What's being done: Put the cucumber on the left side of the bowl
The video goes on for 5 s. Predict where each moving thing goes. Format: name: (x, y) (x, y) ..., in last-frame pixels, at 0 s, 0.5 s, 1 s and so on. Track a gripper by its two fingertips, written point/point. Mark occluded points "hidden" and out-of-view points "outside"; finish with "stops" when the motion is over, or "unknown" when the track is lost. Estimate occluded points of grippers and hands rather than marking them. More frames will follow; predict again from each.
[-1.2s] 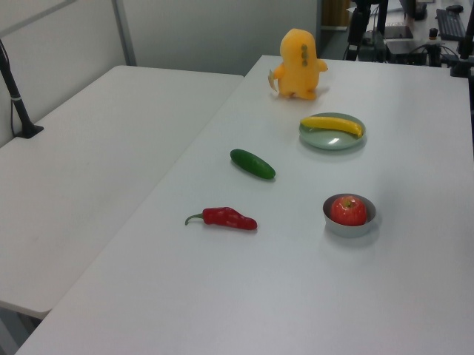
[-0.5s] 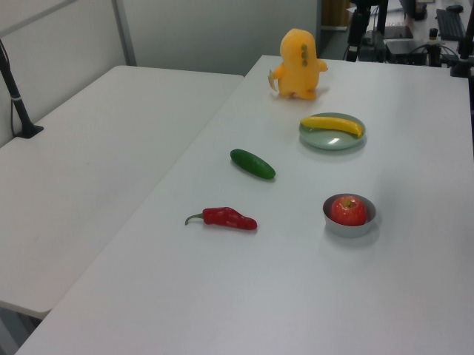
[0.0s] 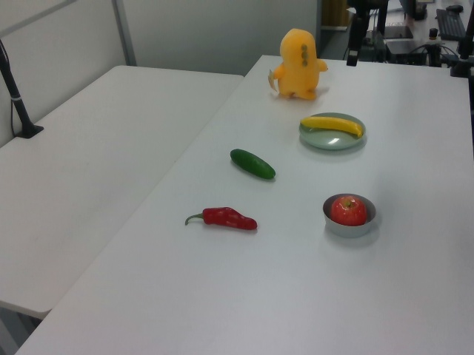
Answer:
green cucumber: (253, 164) (253, 164) (253, 164) (253, 164) (253, 164) (255, 162) (255, 146) (267, 130) (297, 147) (327, 194) (344, 224)
gripper: (353, 54)/(349, 66) (315, 71)/(305, 83) (280, 98)/(263, 109) (264, 129)/(246, 140) (265, 145)/(247, 158) (263, 157)/(252, 167) (258, 149)/(248, 156) (269, 121)/(259, 129) (302, 139)/(293, 149) (334, 195)/(330, 210) (347, 221)/(346, 237)

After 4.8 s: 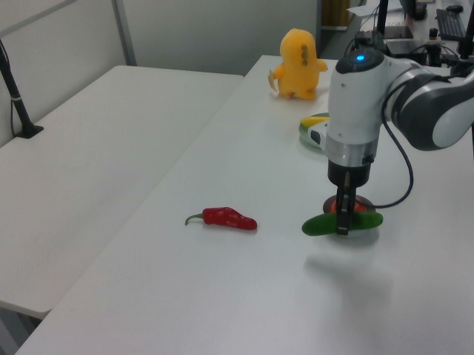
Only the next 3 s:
green cucumber: (342, 223) (346, 225) (341, 242) (340, 241) (338, 252) (340, 243) (339, 255)
gripper: (343, 216)/(341, 232) (347, 219)/(346, 235) (347, 214)/(345, 234) (344, 198)/(339, 226) (341, 146)/(329, 171) (349, 82)/(328, 98) (363, 53)/(343, 61)

